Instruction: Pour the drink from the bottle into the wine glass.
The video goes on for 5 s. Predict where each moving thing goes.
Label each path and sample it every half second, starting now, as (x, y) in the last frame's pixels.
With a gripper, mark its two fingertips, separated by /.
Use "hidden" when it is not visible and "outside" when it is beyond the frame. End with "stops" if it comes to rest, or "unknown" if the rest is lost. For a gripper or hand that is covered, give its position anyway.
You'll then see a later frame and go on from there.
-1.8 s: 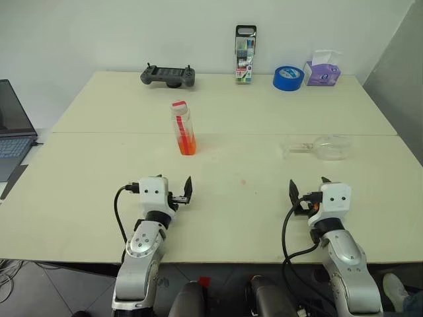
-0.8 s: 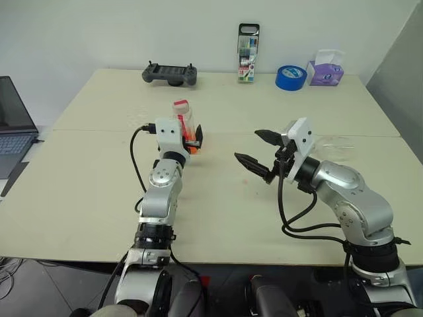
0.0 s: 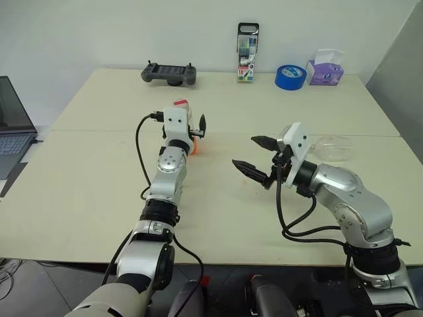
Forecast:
clear plastic bottle with red stripe: (184, 129) (196, 128) (217, 135) (237, 151) (245, 157) (248, 162) (250, 164) (253, 163) stops
bottle cap with red stripe: (179, 106) (194, 104) (216, 111) (240, 129) (248, 135) (253, 140) (255, 140) (257, 140) stops
left gripper: (176, 113)/(203, 114) (187, 112)/(205, 112) (209, 118)/(228, 123) (232, 132)/(251, 146) (239, 137)/(258, 154) (243, 142)/(262, 159) (245, 144)/(264, 160) (248, 144)/(266, 158) stops
right gripper: (232, 160)/(251, 138) (232, 153)/(252, 130) (238, 135)/(262, 114) (238, 132)/(265, 115) (234, 139)/(257, 125) (242, 146)/(258, 132) (244, 148)/(257, 131) (238, 148)/(253, 129) (237, 144)/(255, 128) (242, 135)/(261, 126) (246, 136)/(263, 128)

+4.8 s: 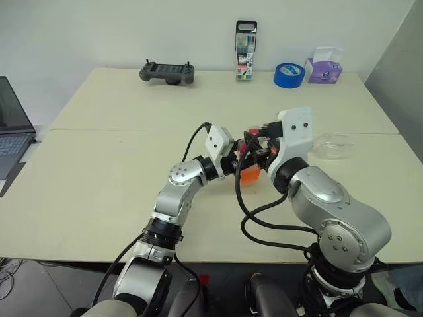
clear plastic bottle with red stripe: (252, 158) (255, 162) (253, 157) (256, 157) (256, 156) (258, 153) (260, 159) (261, 159) (262, 159) stops
bottle cap with red stripe: (254, 135) (260, 140) (254, 134) (258, 134) (258, 133) (260, 129) (265, 135) (265, 135) (266, 135) stops
left gripper: (247, 139)/(265, 154) (250, 143)/(270, 158) (247, 139)/(266, 153) (251, 139)/(270, 152) (251, 139)/(270, 151) (253, 135)/(272, 147) (255, 141)/(275, 155) (256, 141)/(276, 155) (257, 141)/(277, 154) (258, 141)/(278, 155) (260, 142)/(280, 157)
right gripper: (244, 132)/(264, 125) (250, 143)/(262, 131) (243, 142)/(252, 124) (237, 141)/(262, 120) (243, 134)/(266, 122) (247, 130)/(268, 122) (254, 145)/(268, 127) (250, 136)/(271, 123) (245, 128)/(274, 120) (246, 126)/(277, 118) (251, 132)/(284, 122)

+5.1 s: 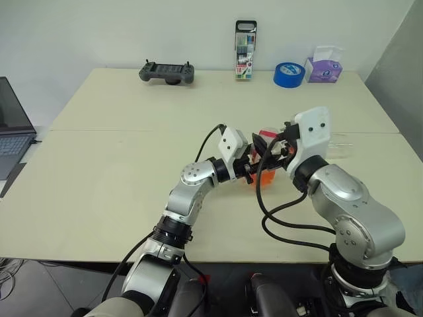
clear plastic bottle with red stripe: (265, 160) (262, 161) (260, 161) (260, 160) (258, 158) (247, 145) (219, 133) (194, 131) (168, 130) (163, 129) (163, 129)
bottle cap with red stripe: (269, 136) (266, 138) (264, 138) (269, 133) (292, 127) (317, 181) (321, 193) (321, 193) (321, 193) hidden hidden
left gripper: (260, 143)/(281, 157) (258, 142)/(279, 156) (256, 142)/(276, 155) (256, 142)/(276, 155) (253, 140)/(274, 152) (242, 128)/(261, 138) (211, 118)/(232, 125) (184, 119)/(208, 124) (156, 119)/(183, 124) (159, 140)/(187, 147) (203, 157)/(227, 171)
right gripper: (252, 133)/(286, 122) (248, 140)/(279, 126) (244, 143)/(272, 128) (255, 132)/(275, 125) (278, 124)/(298, 118) (305, 167)/(324, 164) (287, 166)/(308, 161) (248, 161)/(270, 150) (209, 156)/(232, 138) (228, 151)/(251, 136) (269, 141)/(286, 139)

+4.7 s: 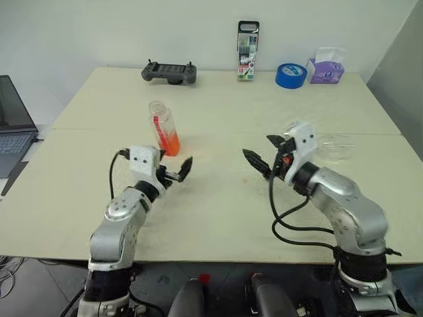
clear wine glass: (319, 147) (319, 147) (319, 147) (326, 139) (289, 139) (240, 141) (231, 142) (231, 143) (231, 143) (236, 142) (237, 142)
left gripper: (165, 149)/(192, 157) (228, 162)/(250, 181) (238, 160)/(259, 180) (223, 152)/(245, 168) (202, 156)/(225, 171) (180, 164)/(204, 178) (177, 167)/(201, 182) (176, 168)/(199, 181) (143, 151)/(171, 159) (129, 127)/(160, 131) (136, 119)/(166, 124)
right gripper: (243, 149)/(266, 136) (286, 136)/(299, 142) (301, 131)/(308, 142) (305, 129)/(317, 130) (272, 138)/(284, 136) (229, 150)/(240, 147) (221, 153)/(235, 148) (219, 167)/(238, 156) (249, 170)/(268, 147) (250, 129)/(268, 100) (246, 122)/(263, 91)

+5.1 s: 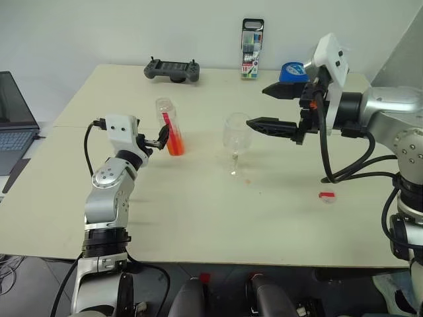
clear plastic bottle with red stripe: (170, 127) (171, 129) (171, 129) (172, 129) (173, 129) (188, 106) (205, 92) (210, 91) (211, 91) (211, 89) (214, 85)
left gripper: (138, 119)/(167, 124) (148, 121)/(178, 125) (156, 116)/(184, 118) (158, 113)/(181, 113) (162, 111)/(181, 111) (187, 88)/(205, 102) (216, 73)/(224, 95) (227, 77)/(229, 100) (233, 82)/(228, 103) (235, 80)/(229, 102) (238, 79)/(231, 100)
right gripper: (246, 122)/(262, 92) (246, 126)/(261, 94) (243, 131)/(258, 98) (243, 135)/(257, 103) (243, 137)/(258, 105) (255, 146)/(280, 121) (287, 162)/(319, 146) (294, 171)/(328, 155) (292, 175)/(326, 157) (291, 174)/(325, 156) (286, 174)/(319, 155)

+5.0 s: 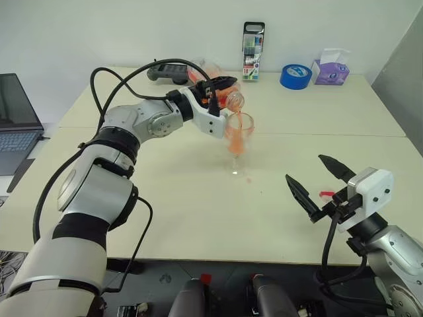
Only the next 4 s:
clear plastic bottle with red stripe: (214, 85) (215, 84) (215, 83) (213, 79) (188, 85) (153, 125) stops
left gripper: (238, 79)/(231, 100) (239, 78)/(231, 99) (239, 78)/(231, 99) (235, 71)/(230, 93) (182, 68)/(203, 77) (140, 106)/(159, 109) (143, 111)/(166, 116) (143, 123)/(172, 130) (142, 131)/(171, 138)
right gripper: (286, 174)/(319, 155) (281, 172)/(314, 150) (280, 170)/(312, 147) (277, 162)/(310, 139) (256, 119)/(291, 85) (204, 108)/(228, 85) (198, 128)/(218, 102) (204, 135)/(224, 107) (235, 140)/(254, 112)

